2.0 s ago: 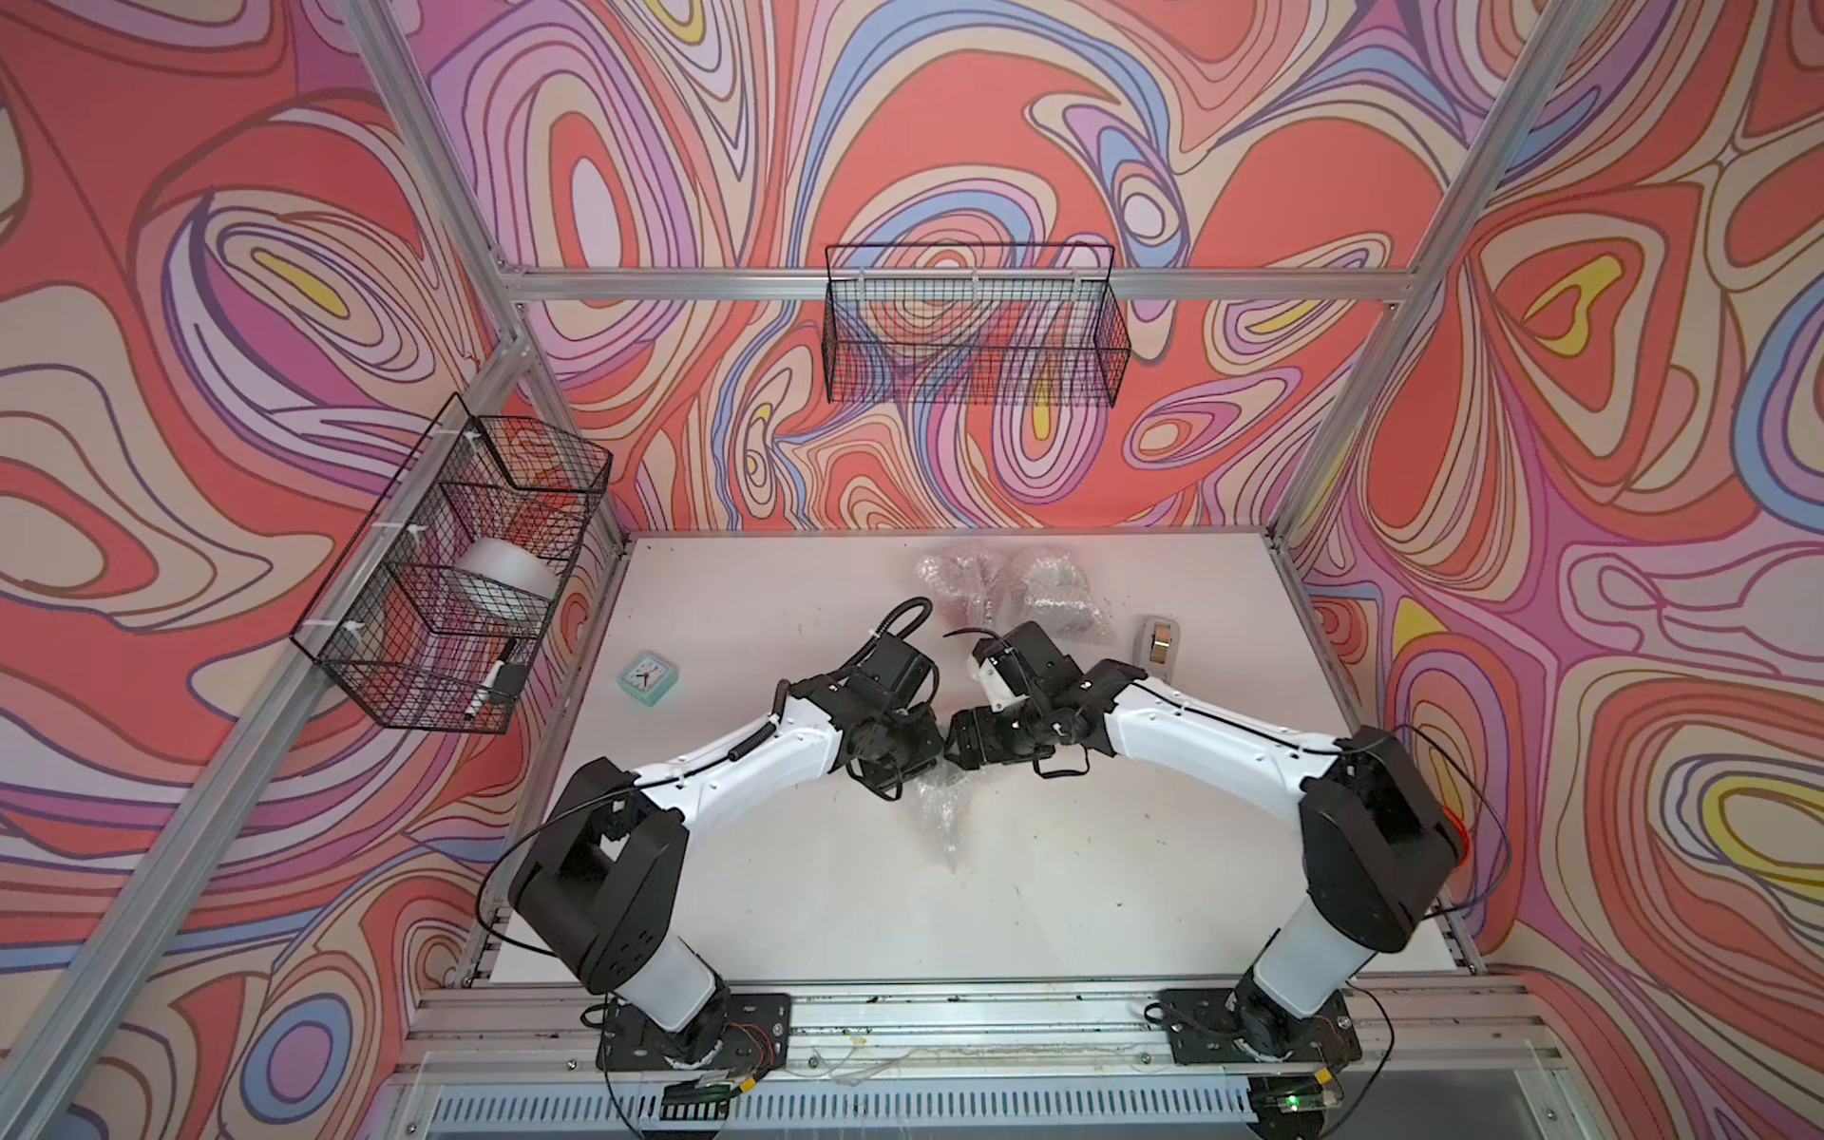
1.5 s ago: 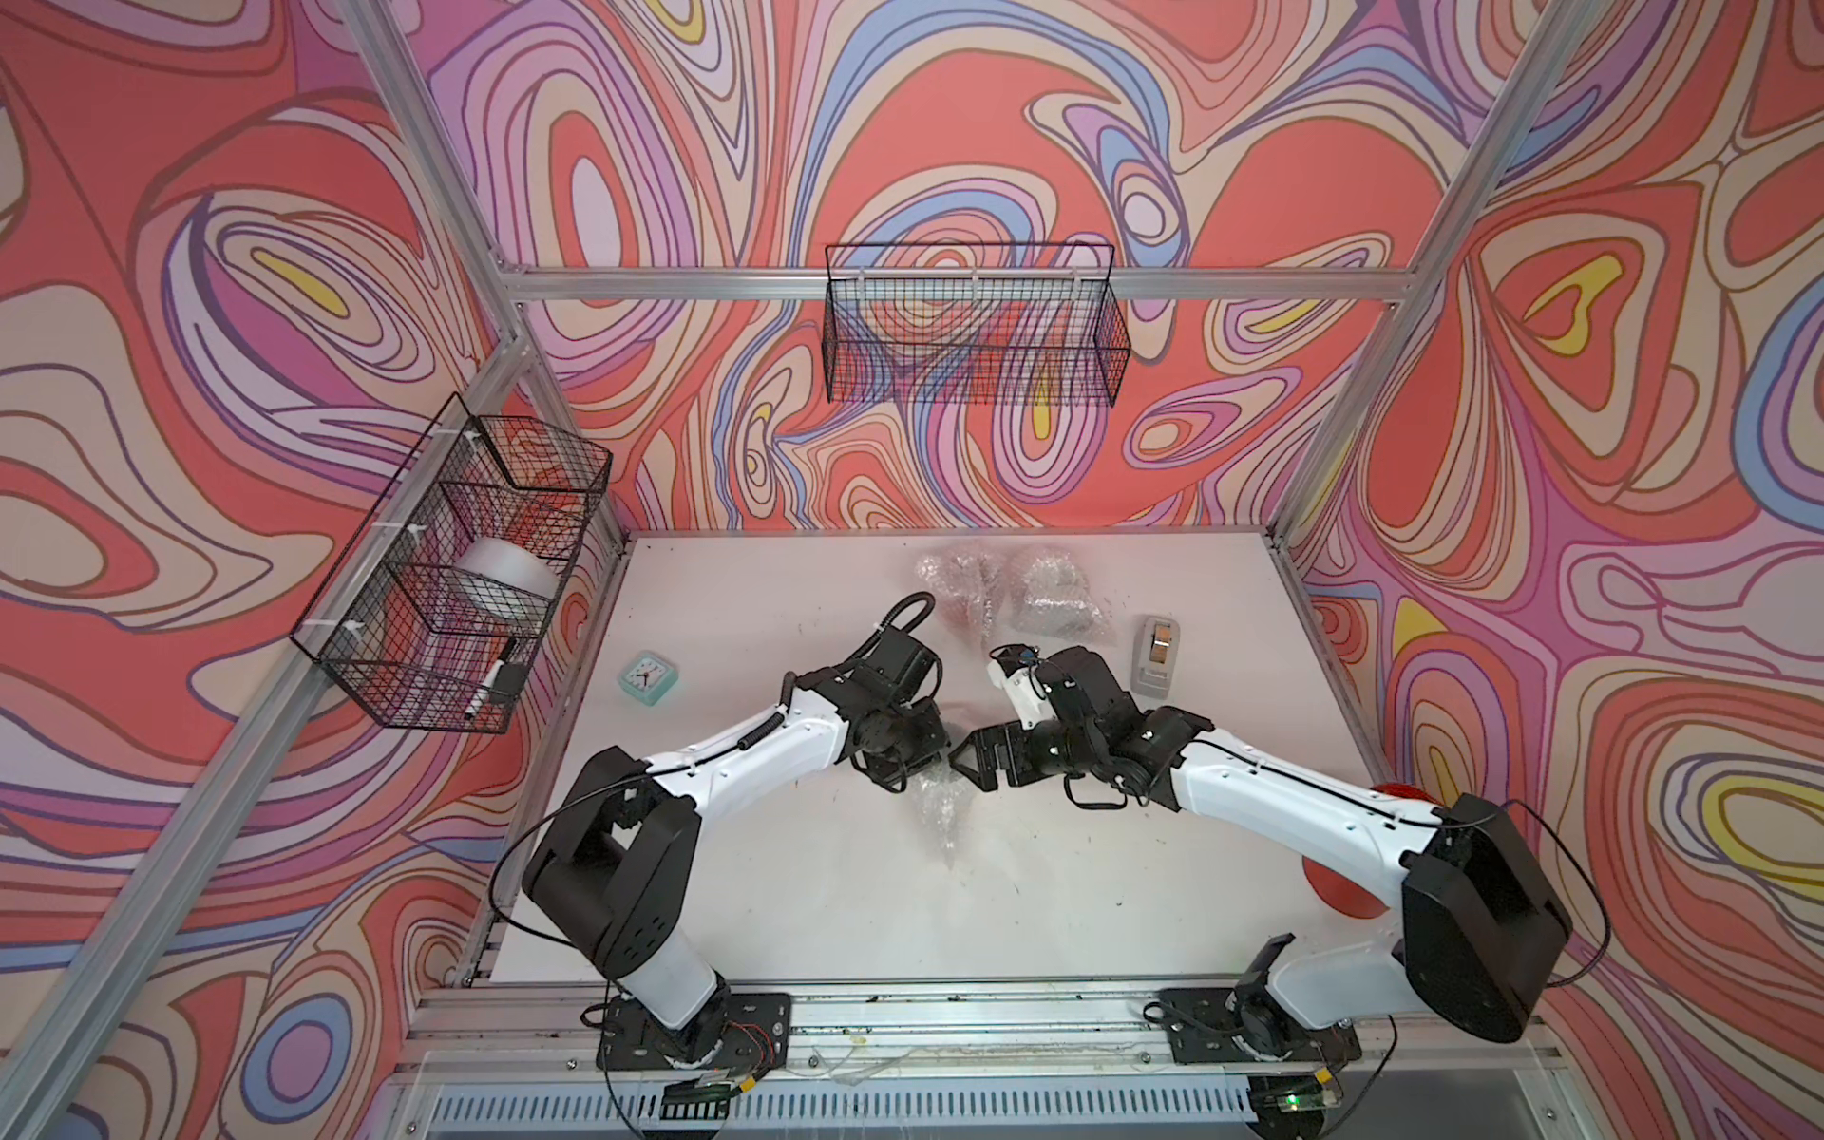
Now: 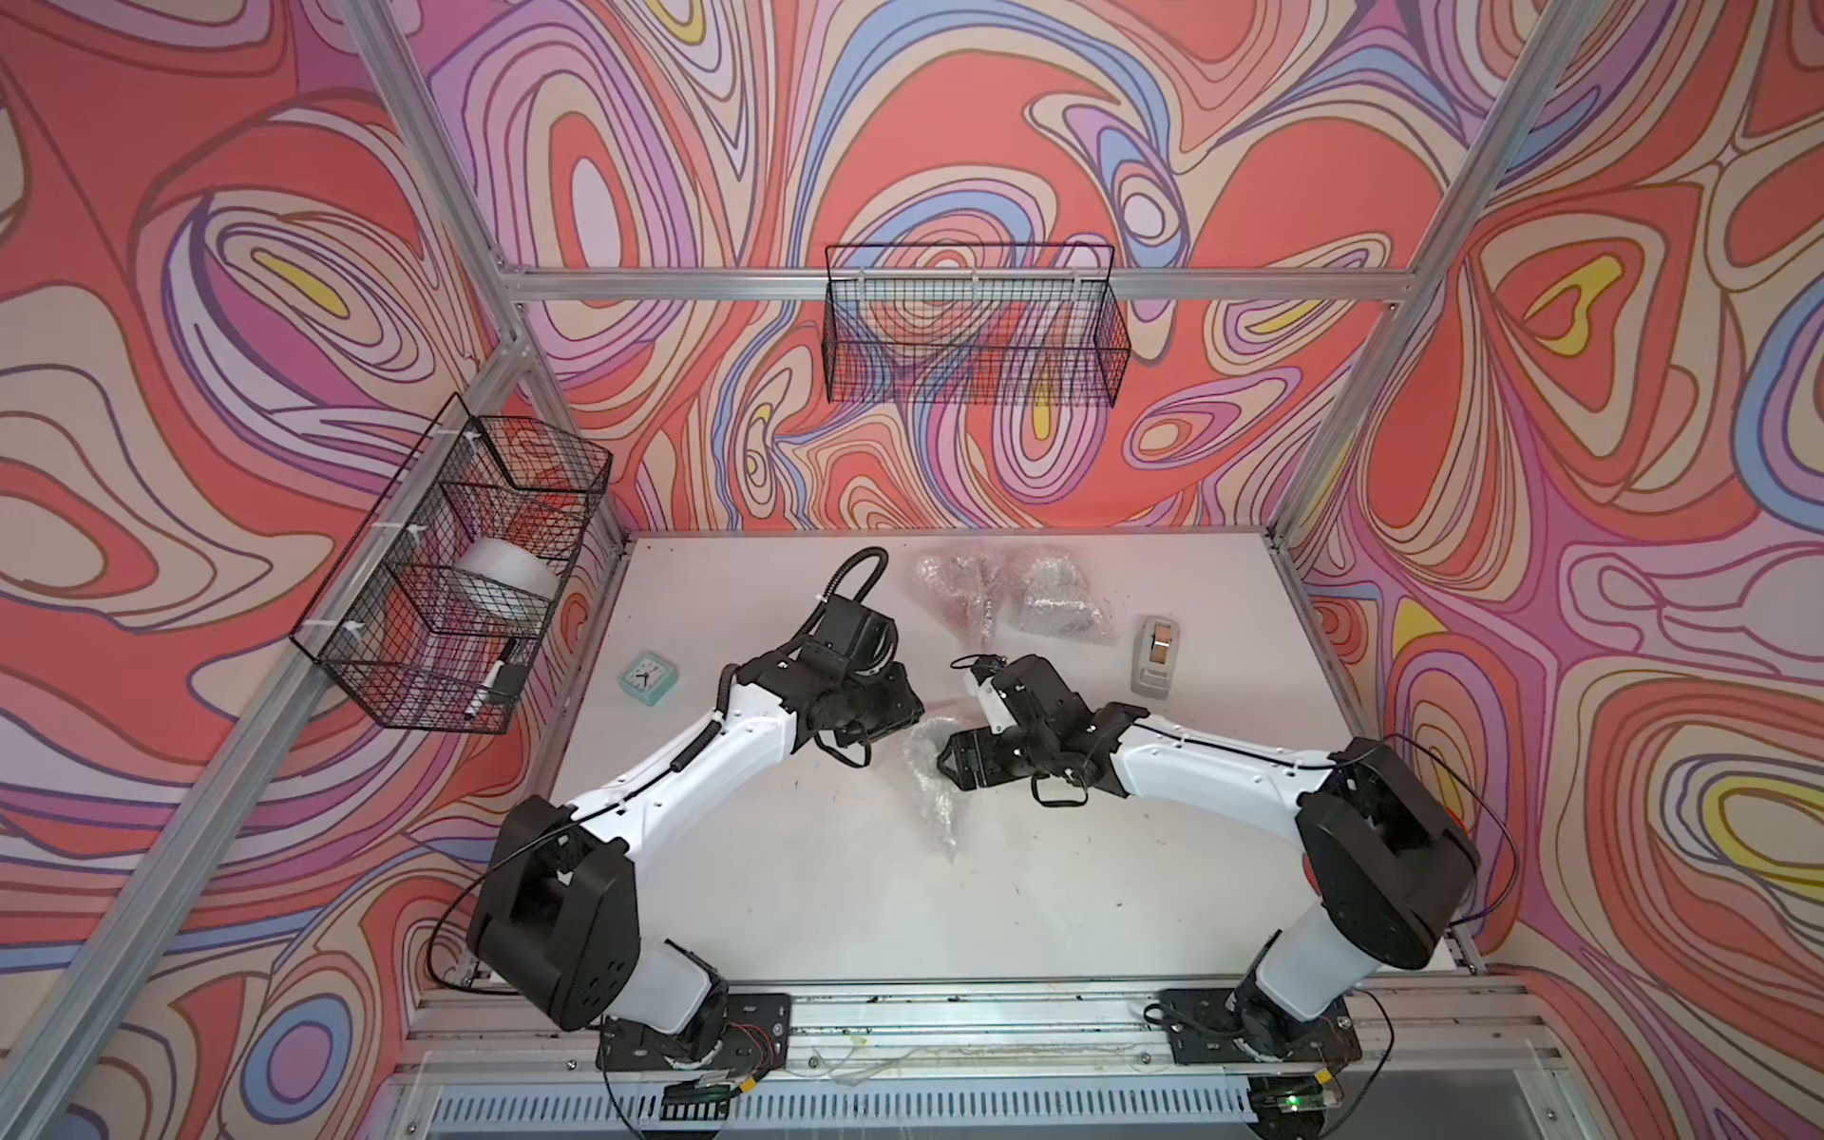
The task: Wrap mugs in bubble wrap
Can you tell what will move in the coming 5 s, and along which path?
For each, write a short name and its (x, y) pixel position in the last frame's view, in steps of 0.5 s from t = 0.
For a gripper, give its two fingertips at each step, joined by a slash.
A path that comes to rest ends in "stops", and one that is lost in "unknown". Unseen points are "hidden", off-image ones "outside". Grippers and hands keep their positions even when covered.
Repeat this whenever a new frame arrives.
robot's left gripper: (903, 719)/(924, 710) (887, 741)/(928, 740) (892, 763)/(927, 762) stops
robot's right gripper: (940, 764)/(986, 754) (939, 764)/(986, 754) (937, 763)/(983, 754) (996, 702)/(1034, 705) (1174, 652)/(1186, 667) (1162, 662)/(1171, 675) (1155, 654)/(1163, 666) (1155, 658)/(1157, 662) (1156, 641)/(1156, 642) (1149, 697)/(1150, 698) (1157, 734)/(1158, 735)

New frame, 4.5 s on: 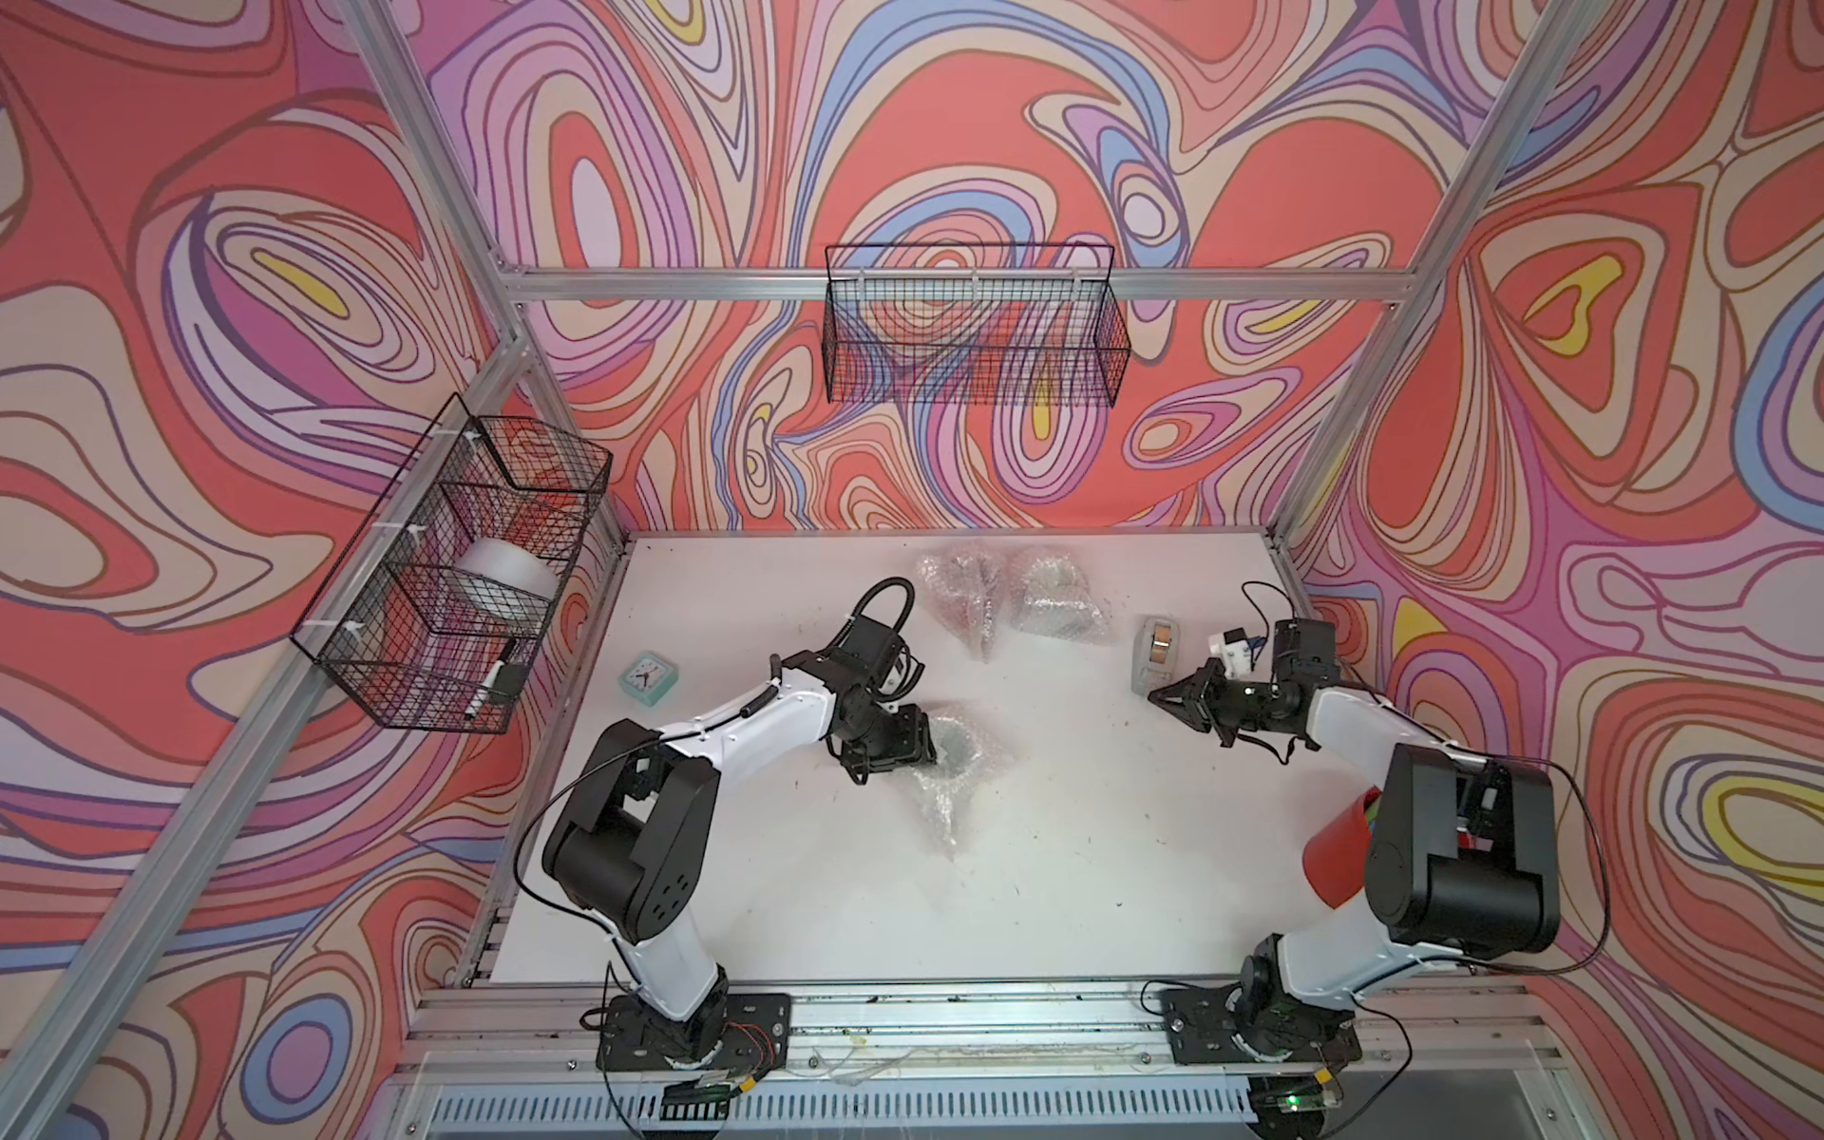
robot's right gripper: (1149, 697)/(1150, 698) (1157, 734)/(1158, 735) (1165, 735)/(1166, 736) (1190, 748)/(1191, 749) (1059, 671)/(1060, 672) (951, 719)/(952, 719) (958, 758)/(959, 759) (956, 762)/(957, 762) (947, 749)/(977, 751) (972, 703)/(985, 705) (954, 698)/(956, 699)

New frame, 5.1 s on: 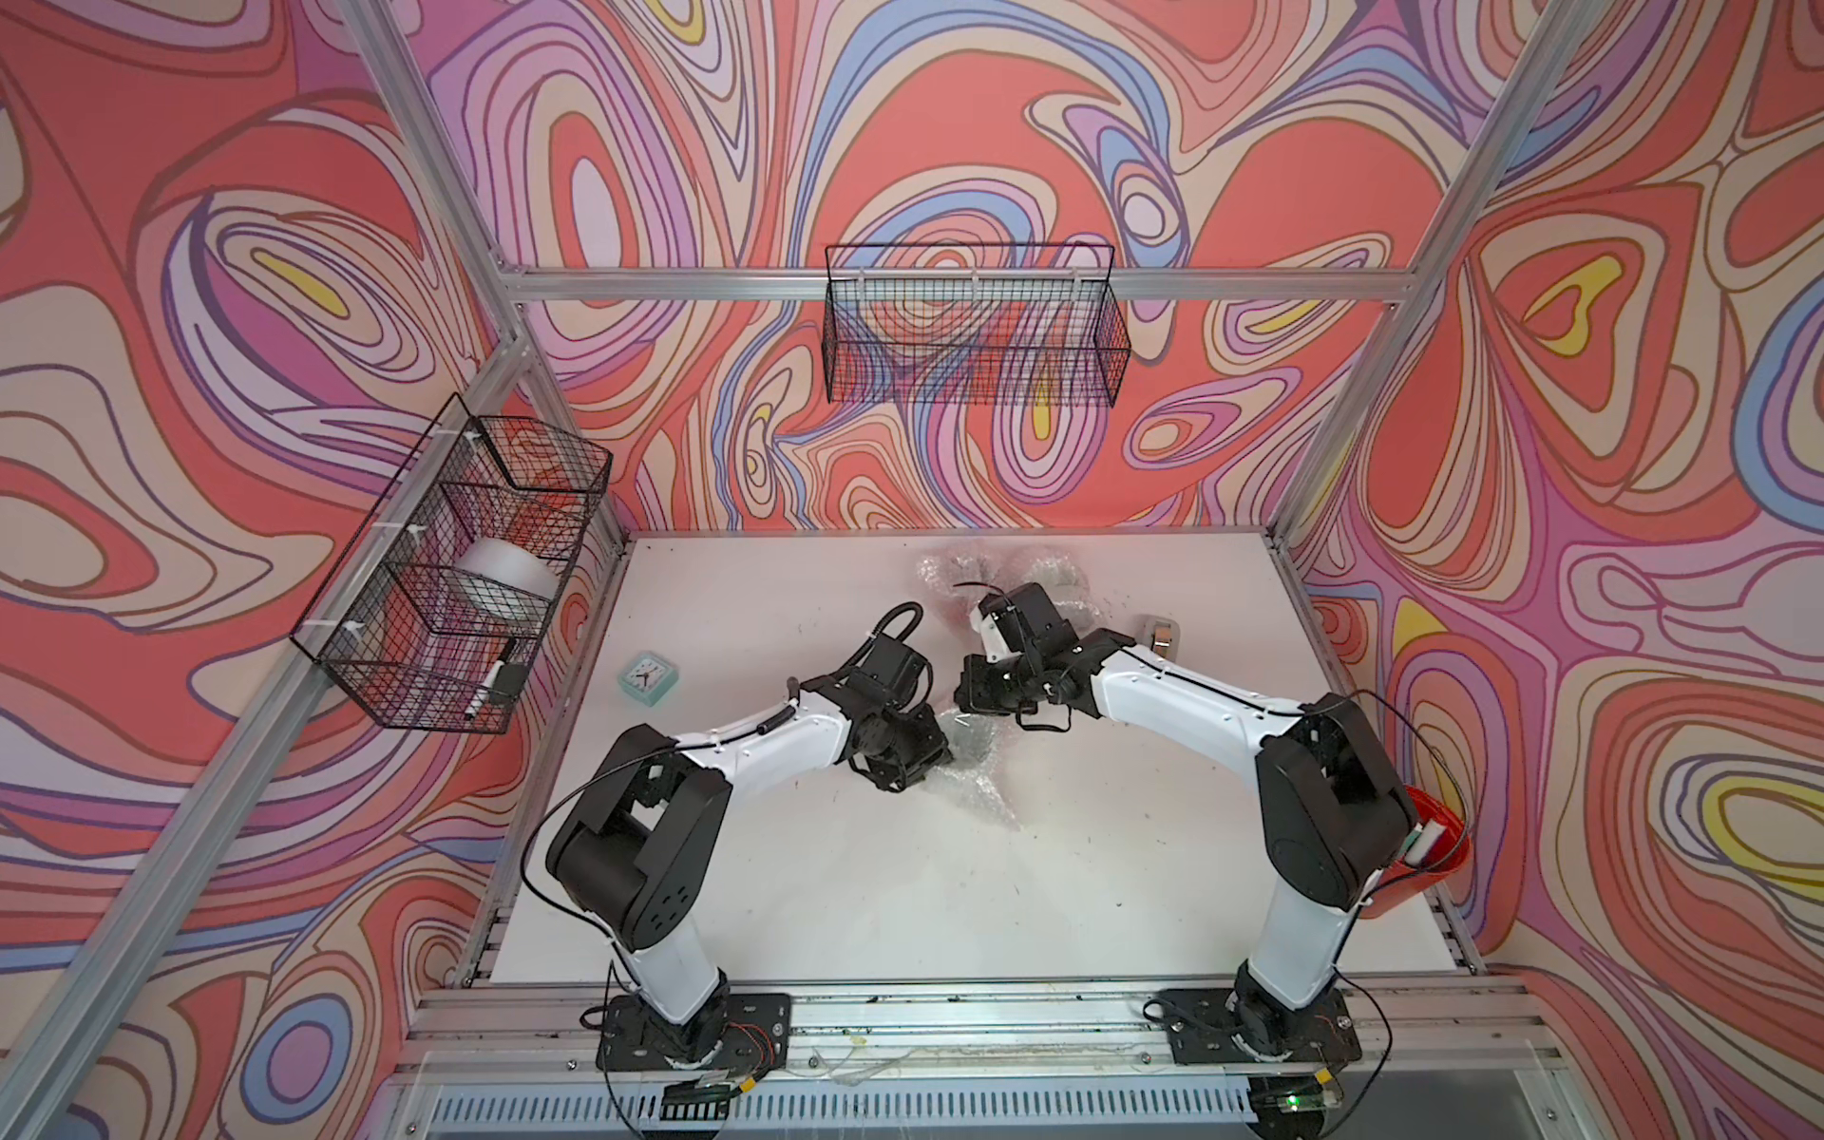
bubble-wrapped mug: (972, 758) (972, 758) (973, 758) (974, 758) (984, 754) (979, 752) (950, 732) (873, 642) (862, 614) stops
robot's left gripper: (935, 774)/(953, 761) (936, 774)/(953, 762) (937, 773)/(954, 762) (940, 772)/(957, 760) (938, 768)/(963, 752) (924, 752)/(959, 730) (825, 718)/(861, 693) (747, 741)/(785, 711) (727, 737)/(792, 697) (668, 738)/(742, 714) (682, 724)/(752, 715)
robot's right gripper: (957, 697)/(958, 697) (963, 691)/(964, 691) (962, 764)/(963, 764) (966, 758)/(967, 758) (993, 772)/(1037, 759) (981, 794)/(1026, 776) (955, 773)/(983, 762) (863, 673)/(891, 665) (870, 649)/(920, 641) (1132, 609)/(1201, 624) (1180, 661)/(1239, 675)

